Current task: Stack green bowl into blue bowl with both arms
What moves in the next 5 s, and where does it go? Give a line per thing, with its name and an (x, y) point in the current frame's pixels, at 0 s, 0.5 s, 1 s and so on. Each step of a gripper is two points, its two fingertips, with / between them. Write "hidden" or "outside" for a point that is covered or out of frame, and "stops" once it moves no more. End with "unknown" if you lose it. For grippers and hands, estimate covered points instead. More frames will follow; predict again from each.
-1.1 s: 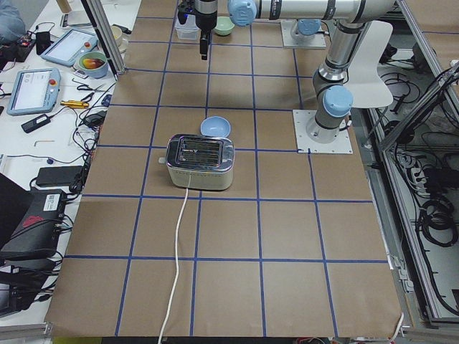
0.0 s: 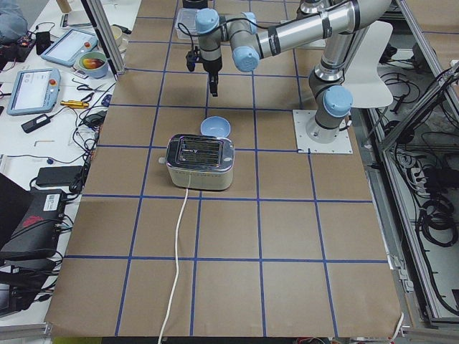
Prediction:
blue bowl: (215, 128) (215, 128) (213, 118) (209, 102) (206, 86) (210, 70) stops
green bowl: hidden (223, 26) hidden hidden hidden hidden hidden hidden hidden hidden (199, 49)
right gripper: (215, 97)/(214, 93) (218, 114)/(217, 110) (215, 111)/(215, 107) (209, 94)/(209, 91) (205, 78)/(205, 75) (208, 62)/(208, 59) (204, 63)/(204, 60) (199, 64)/(199, 61) (198, 64)/(198, 61) (200, 63)/(200, 60) (209, 60)/(209, 57)
left gripper: outside outside outside outside outside outside outside outside outside (200, 28)/(200, 26) (202, 39)/(202, 37)

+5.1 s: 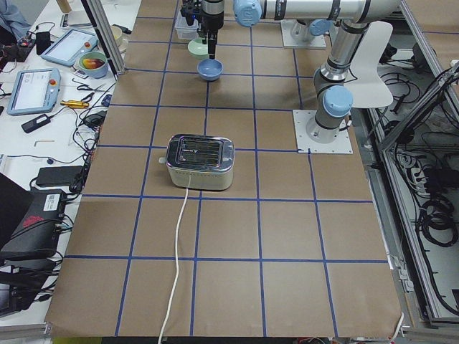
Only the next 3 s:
green bowl: (199, 49) (207, 58) (208, 62) (209, 64) stops
left gripper: (202, 42)/(202, 40) (207, 51)/(207, 49) (202, 42)/(202, 40) (196, 32)/(195, 29) (192, 26)/(191, 23) stops

